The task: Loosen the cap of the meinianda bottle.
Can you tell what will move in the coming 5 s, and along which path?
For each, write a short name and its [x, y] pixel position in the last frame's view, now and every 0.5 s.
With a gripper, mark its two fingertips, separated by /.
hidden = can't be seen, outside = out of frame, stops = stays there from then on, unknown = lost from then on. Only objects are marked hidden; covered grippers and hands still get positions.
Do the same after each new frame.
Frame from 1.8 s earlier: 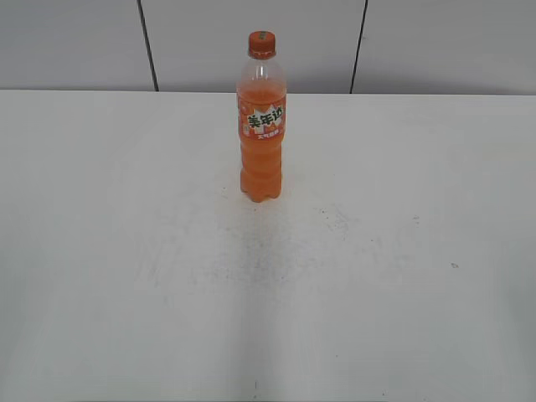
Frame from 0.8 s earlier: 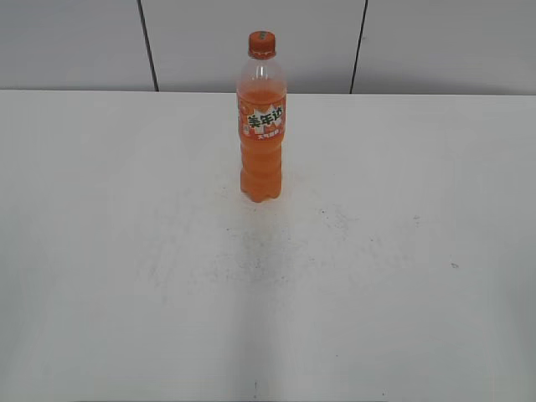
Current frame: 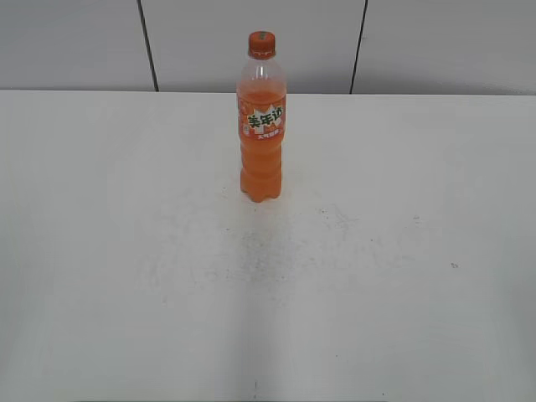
orange soda bottle: [261, 126] [261, 126] [261, 126] [261, 126] [261, 126] [273, 130] [300, 141] [326, 152] [391, 181] [416, 193] [420, 196]
orange bottle cap: [262, 43] [262, 43] [262, 43] [262, 43] [262, 43] [276, 47] [307, 57] [338, 67] [414, 92] [445, 104] [452, 110]
robot's left gripper: outside outside outside [74, 75]/[104, 91] [189, 116]/[201, 136] [251, 127]/[262, 151] [267, 124]/[279, 144] [313, 145]/[323, 166] [399, 183]/[414, 208] [419, 195]/[435, 221] [420, 195]/[436, 224]
robot's right gripper: outside outside outside outside outside outside outside outside outside outside [447, 78]/[482, 72]

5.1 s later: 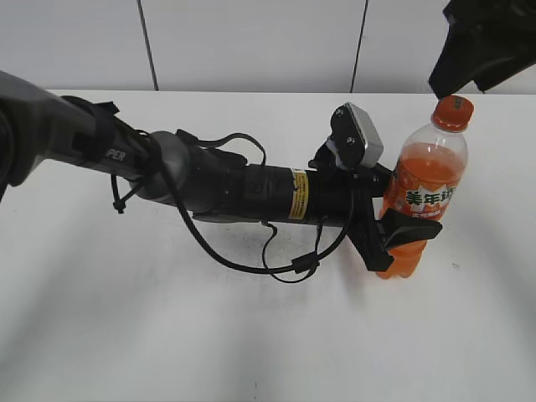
robot's right gripper: [439, 88]/[474, 81] [446, 101]/[481, 93] [441, 109]/[469, 103] [438, 118]/[456, 109] [457, 125]/[447, 102] [474, 101]/[473, 54] [437, 93]/[480, 91] [438, 114]/[461, 111] [460, 122]/[456, 101] [474, 123]/[463, 76] [453, 80]/[503, 71]

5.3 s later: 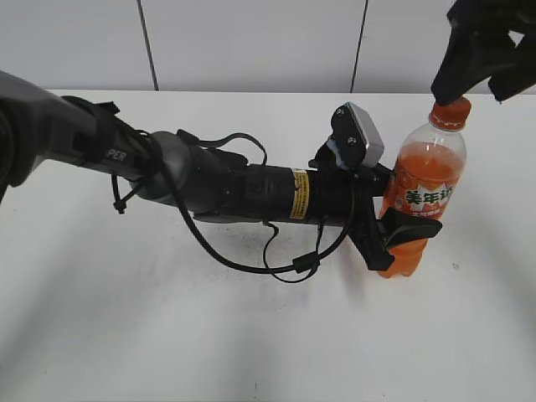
robot's right gripper: [442, 96]/[490, 91] [438, 107]/[461, 105] [448, 115]/[454, 98] [459, 127]/[450, 87] [460, 80]/[498, 59] [436, 105]/[482, 102] [440, 107]/[463, 105] [453, 116]/[447, 95] [460, 113]/[456, 66] [442, 82]/[480, 80] [436, 109]/[459, 107]

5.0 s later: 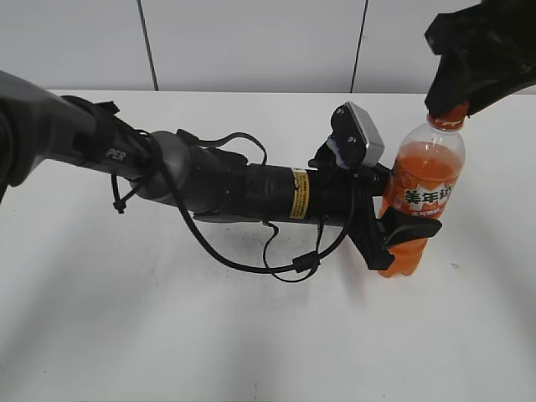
orange soda bottle: [420, 195] [421, 196] [421, 196] [420, 196] [420, 196] [420, 196] [421, 197] [423, 198] [436, 195] [430, 198] [424, 199]
orange bottle cap: [448, 109] [451, 112] [450, 111] [450, 111] [450, 111] [451, 111] [452, 112] [454, 114] [476, 105] [465, 111] [456, 116]
robot's left gripper: [420, 195]/[435, 223] [421, 196]/[436, 224] [421, 195]/[436, 225] [421, 195]/[436, 224] [421, 195]/[436, 224] [421, 195]/[436, 224] [422, 196]/[436, 225] [422, 196]/[436, 226] [434, 194]/[448, 224] [426, 198]/[440, 228] [425, 198]/[439, 227]
robot's right gripper: [434, 109]/[459, 106] [452, 122]/[448, 100] [457, 123]/[446, 99] [476, 112]/[465, 59] [458, 82]/[505, 80] [435, 110]/[464, 108] [455, 122]/[453, 101] [462, 123]/[447, 100] [488, 110]/[473, 85] [466, 123]/[452, 99] [460, 131]/[440, 90]

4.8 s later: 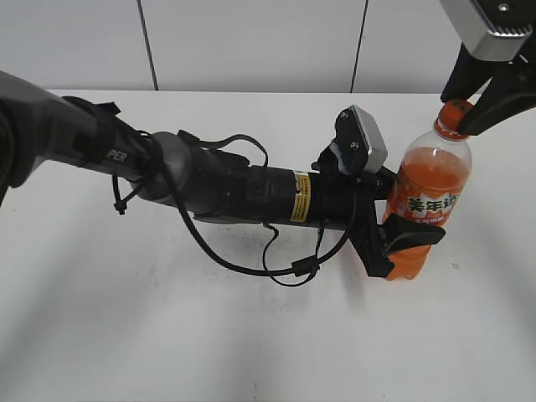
orange bottle cap: [457, 117] [456, 114] [456, 114] [456, 115] [457, 114] [461, 105] hidden hidden hidden [501, 186] [498, 192]
robot's right gripper: [464, 124]/[451, 100] [462, 130]/[442, 81] [437, 78]/[484, 75] [435, 116]/[476, 114] [445, 123]/[465, 116] [468, 121]/[453, 97] [501, 75]/[501, 50] outside outside [494, 189]/[513, 188] [484, 209]/[502, 207]

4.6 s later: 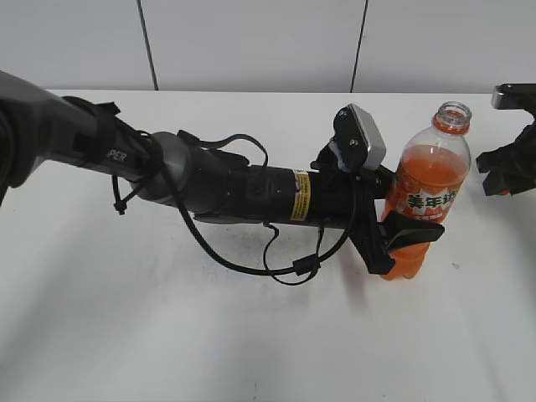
orange bottle cap: [501, 186] [498, 193] [495, 200] [492, 207] stops
robot's left gripper: [424, 197]/[439, 226] [424, 197]/[439, 226] [424, 196]/[439, 226] [415, 192]/[432, 229] [362, 192]/[367, 230] [283, 117]/[291, 151] [118, 47]/[148, 69] outside/[8, 78] outside outside outside
robot's right gripper: [492, 192]/[510, 190] [485, 209]/[502, 207] [475, 212]/[512, 207] [473, 212]/[511, 207] [474, 207]/[513, 203] [484, 141]/[523, 133] [503, 37]/outside [520, 27]/outside outside outside outside

